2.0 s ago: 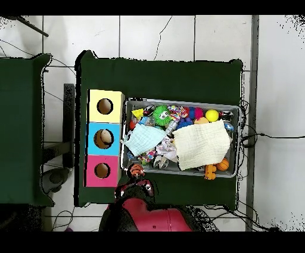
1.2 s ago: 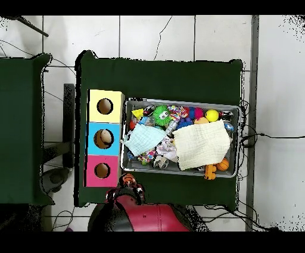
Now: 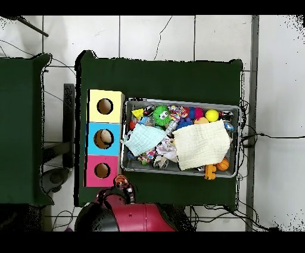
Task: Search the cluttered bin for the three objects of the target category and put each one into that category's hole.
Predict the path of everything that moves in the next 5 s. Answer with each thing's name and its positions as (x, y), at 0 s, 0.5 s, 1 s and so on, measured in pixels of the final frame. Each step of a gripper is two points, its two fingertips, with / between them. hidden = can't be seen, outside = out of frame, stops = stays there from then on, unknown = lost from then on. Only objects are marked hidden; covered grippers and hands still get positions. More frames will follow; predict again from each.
orange striped toy: (121, 181) (116, 183) (112, 185) (111, 187) (109, 189) (107, 189) (104, 186) (102, 182) (102, 181) stops
gripper: (123, 184)/(123, 184) (118, 185)/(118, 185) (114, 188)/(114, 187) (113, 189)/(113, 189) (111, 192)/(111, 192) (108, 192)/(108, 192) (106, 190)/(106, 190) (103, 185)/(103, 185) (103, 183)/(103, 183) stops

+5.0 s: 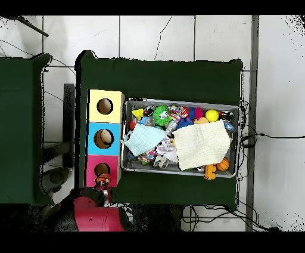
orange striped toy: (103, 180) (101, 178) (101, 177) (102, 175) (102, 174) (103, 173) (103, 173) (102, 174) (101, 174) stops
gripper: (105, 183)/(105, 183) (103, 181)/(103, 181) (102, 179)/(102, 179) (103, 178)/(103, 178) (104, 177)/(104, 177) (105, 175)/(105, 175) (104, 177)/(104, 177) (102, 178)/(102, 178) (101, 177)/(101, 177) (99, 178)/(99, 178) (98, 178)/(99, 178)

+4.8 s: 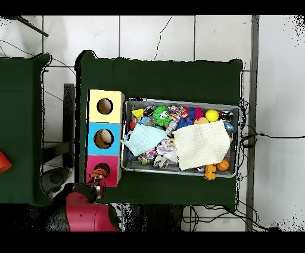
orange striped toy: (99, 175) (99, 173) (101, 170) stops
gripper: (98, 178)/(99, 178) (99, 177)/(99, 177) (102, 172)/(102, 172) (104, 170)/(104, 170) (104, 170)/(104, 170) (104, 171)/(104, 171) (103, 170)/(104, 170) (104, 170)/(104, 170) (104, 171)/(104, 171) (104, 173)/(104, 173) (103, 175)/(106, 174)

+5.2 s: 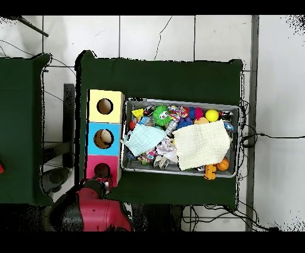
gripper: (101, 174)/(111, 174) (101, 174)/(111, 174) (102, 171)/(112, 171) (106, 164)/(117, 165) (113, 162)/(124, 163) (134, 158)/(145, 160) (146, 156)/(157, 158) (158, 157)/(168, 159) (163, 158)/(174, 160) (171, 155)/(181, 157) (180, 156)/(190, 158)

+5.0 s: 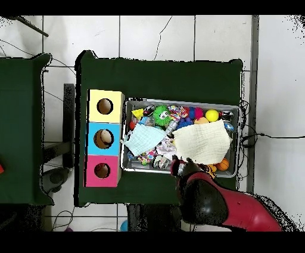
gripper: (180, 156)/(190, 158) (193, 157)/(203, 159) (204, 157)/(214, 158) (205, 157)/(215, 159) (204, 151)/(214, 152) (206, 142)/(216, 143) (203, 141)/(213, 142) (195, 144)/(205, 143) (192, 145)/(201, 145) (192, 145)/(201, 144) (190, 145)/(199, 144)

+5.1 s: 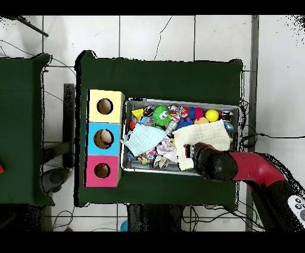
cream cloth: (201, 145) (201, 145) (201, 145) (201, 145) (200, 145) (200, 146) (200, 146) (200, 145) (190, 139) (179, 135) (178, 134)
gripper: (188, 145)/(197, 145) (187, 149)/(196, 149) (187, 151)/(196, 151) (185, 152)/(194, 152) (184, 153)/(192, 153) (189, 152)/(189, 152) (189, 153)/(189, 153) (191, 150)/(191, 150) (188, 143)/(188, 143) (184, 141)/(184, 141) (180, 142)/(180, 142)

